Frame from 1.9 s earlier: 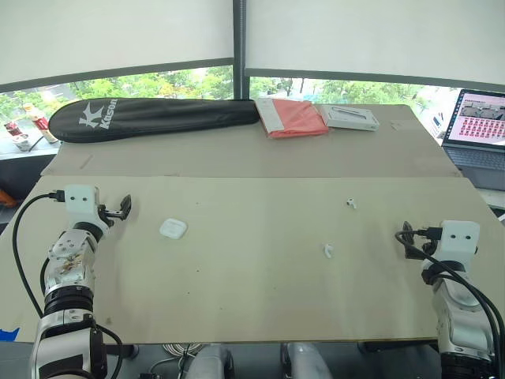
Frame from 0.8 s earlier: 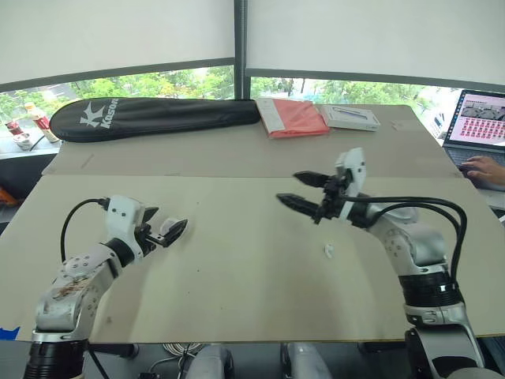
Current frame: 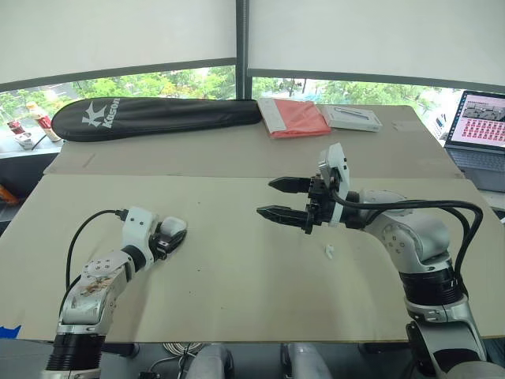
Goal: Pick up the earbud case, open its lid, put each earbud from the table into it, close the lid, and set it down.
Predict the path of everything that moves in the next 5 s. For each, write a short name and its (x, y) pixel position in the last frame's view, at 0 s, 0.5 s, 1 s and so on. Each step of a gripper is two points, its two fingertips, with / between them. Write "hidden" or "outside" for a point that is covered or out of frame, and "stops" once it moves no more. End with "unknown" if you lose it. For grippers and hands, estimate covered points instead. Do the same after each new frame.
white earbud case: (174, 227) (215, 191) (244, 171) (251, 174) (254, 173) (261, 173) (264, 186) (265, 194) (264, 194) (262, 191) (256, 180)
left gripper: (186, 230)/(162, 222) (223, 201)/(211, 178) (247, 186)/(246, 155) (252, 189)/(255, 159) (254, 190)/(257, 158) (259, 195)/(258, 159) (258, 196)/(257, 168) (258, 198)/(258, 178) (259, 199)/(259, 186) (257, 195)/(256, 185) (252, 186)/(247, 177)
right gripper: (256, 210)/(268, 183) (253, 195)/(266, 178) (244, 185)/(259, 172) (236, 183)/(252, 171) (240, 182)/(254, 175) (248, 182)/(260, 175) (256, 193)/(264, 186) (260, 201)/(266, 192) (259, 201)/(264, 192) (262, 202)/(270, 182) (272, 208)/(286, 176)

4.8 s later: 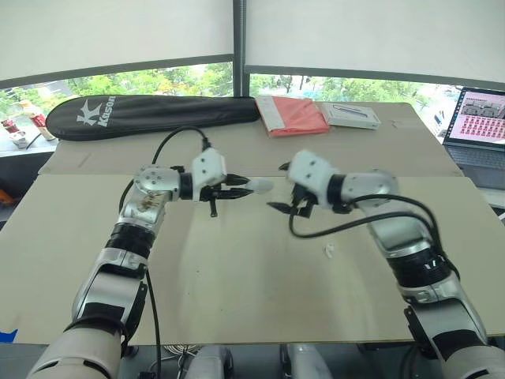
white earbud case: (260, 186) (251, 171) (242, 157) (235, 146) (236, 148) (238, 150) (233, 154) (224, 160) (223, 160) (231, 163) (246, 155)
white earbud: (329, 251) hidden hidden hidden hidden hidden (404, 274) (439, 287) (439, 291) (394, 267) (301, 175)
left gripper: (254, 190)/(251, 181) (248, 178)/(242, 171) (242, 167)/(233, 162) (237, 157)/(227, 154) (238, 159)/(228, 156) (240, 161)/(230, 157) (235, 165)/(225, 161) (227, 171)/(217, 167) (226, 171)/(216, 167) (234, 174)/(223, 170) (248, 168)/(238, 164)
right gripper: (267, 204)/(279, 168) (281, 214)/(298, 188) (294, 224)/(317, 207) (310, 235)/(336, 226) (335, 248)/(353, 240) (361, 261)/(370, 254) (400, 277)/(403, 271) (436, 292)/(438, 284) (437, 296)/(439, 288) (390, 271)/(394, 263) (297, 174)/(302, 170)

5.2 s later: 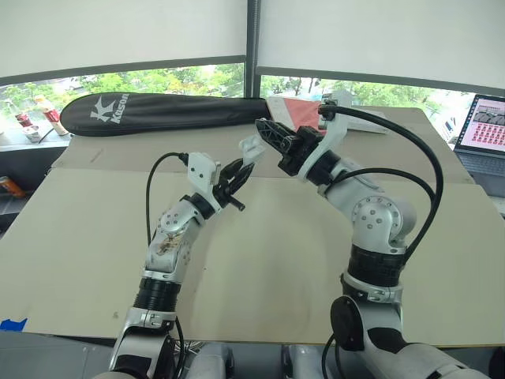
white earbud case: (252, 149) (259, 146) (260, 145) (261, 146) (262, 146) (262, 146) (262, 146) (261, 145) (261, 145) (260, 147) (253, 153)
white earbud: (260, 125) (258, 132) (255, 137) (253, 141) (254, 141) hidden hidden (255, 143) (255, 145) (257, 145) hidden
left gripper: (254, 163)/(244, 158) (261, 157)/(251, 152) (263, 157)/(252, 152) (263, 159)/(252, 154) (263, 159)/(252, 155) (264, 159)/(253, 155) (263, 159)/(252, 154) (261, 158)/(251, 153) (262, 158)/(252, 153) (261, 160)/(251, 155) (255, 166)/(245, 161)
right gripper: (256, 121)/(261, 118) (255, 127)/(260, 125) (252, 133)/(256, 131) (250, 136)/(254, 135) (253, 135)/(257, 133) (264, 119)/(269, 118) (264, 119)/(269, 117) (253, 140)/(259, 138) (251, 142)/(258, 140) (266, 133)/(273, 131) (323, 121)/(329, 117)

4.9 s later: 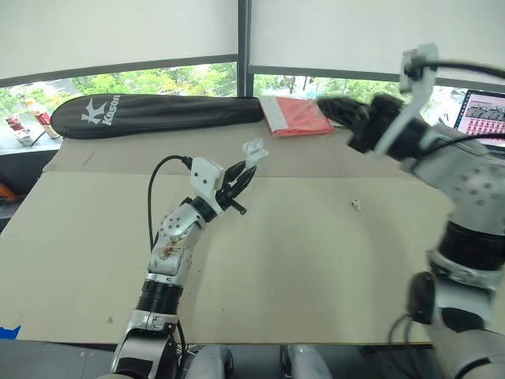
white earbud case: (255, 153) (248, 154) (243, 154) (244, 155) (246, 157) (245, 160) (242, 163) (240, 164) (240, 164) (244, 163) (261, 151)
white earbud: hidden hidden (376, 256) (376, 257) (376, 257) (376, 257) (376, 257) (376, 257) (369, 254) (337, 211) (280, 132)
left gripper: (256, 166)/(246, 161) (250, 166)/(239, 162) (245, 167)/(235, 162) (246, 167)/(236, 163) (248, 170)/(238, 165) (247, 173)/(236, 168) (244, 175)/(234, 171) (243, 176)/(232, 172) (243, 176)/(232, 172) (246, 175)/(236, 171) (263, 164)/(253, 159)
right gripper: (316, 102)/(322, 98) (351, 200)/(358, 192) (371, 259)/(382, 246) (371, 262)/(384, 242) (374, 265)/(383, 243) (376, 268)/(380, 245) (373, 270)/(376, 249) (371, 270)/(373, 252) (364, 262)/(367, 249) (334, 212)/(338, 206) (277, 126)/(283, 124)

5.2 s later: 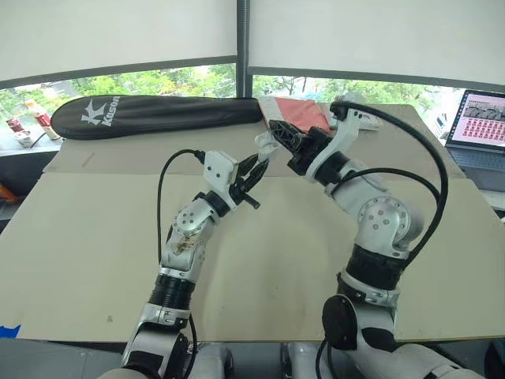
white earbud case: (268, 146) (270, 145) (270, 145) (270, 145) (266, 147) (255, 153) (254, 150) (253, 150) (253, 149) (252, 152) (252, 156)
white earbud: (271, 130) (268, 137) (266, 139) (265, 144) (263, 149) (253, 155) (251, 153) (251, 152) (251, 151) (250, 155) (250, 158)
white earbud: hidden hidden hidden hidden hidden hidden (351, 204) (350, 210) (406, 263) (429, 281) (433, 282)
left gripper: (269, 159)/(259, 154) (271, 157)/(261, 152) (271, 157)/(261, 152) (271, 157)/(261, 153) (267, 160)/(256, 155) (257, 165)/(247, 161) (255, 163)/(245, 158) (255, 163)/(245, 158) (256, 161)/(245, 157) (254, 165)/(244, 161) (255, 168)/(245, 164)
right gripper: (269, 122)/(275, 121) (268, 130)/(274, 130) (265, 132)/(271, 130) (269, 131)/(275, 129) (302, 130)/(310, 128) (340, 195)/(352, 190) (342, 201)/(351, 194) (343, 207)/(352, 203) (401, 266)/(406, 258) (426, 287)/(428, 277) (431, 289)/(432, 275)

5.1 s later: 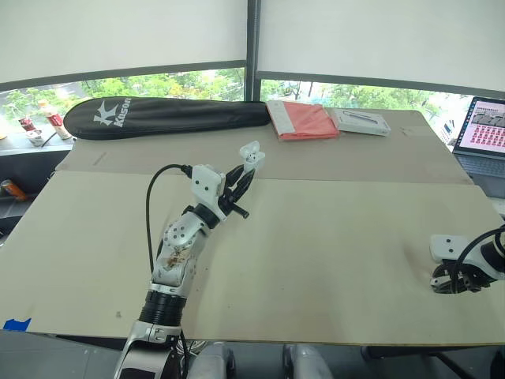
white earbud case: (252, 156) (252, 156) (252, 156) (274, 167) (285, 163) (286, 166) (286, 167) (304, 188) (305, 201) (276, 212) (271, 223)
white earbud: (250, 159) (249, 159) (249, 159) (271, 167) (281, 163) (282, 166) (282, 167) (300, 187) hidden hidden hidden
white earbud: (434, 282) (429, 280) (386, 258) (293, 126) (293, 157) (292, 164) (292, 166) (310, 188) hidden hidden hidden
left gripper: (255, 169)/(245, 164) (254, 169)/(244, 164) (254, 169)/(244, 164) (273, 178)/(264, 173) (282, 176)/(272, 170) (284, 178)/(274, 172) (282, 180)/(273, 174) (297, 201)/(289, 190) (300, 209)/(292, 199) (275, 215)/(269, 212) (271, 223)/(267, 220)
right gripper: (432, 290)/(433, 275) (427, 287)/(428, 273) (383, 263)/(387, 253) (289, 123)/(295, 118) (289, 153)/(300, 148) (286, 161)/(299, 152) (314, 180)/(323, 171) (303, 170)/(311, 167) (305, 185)/(313, 178) (319, 228)/(333, 204) (315, 232)/(332, 203)

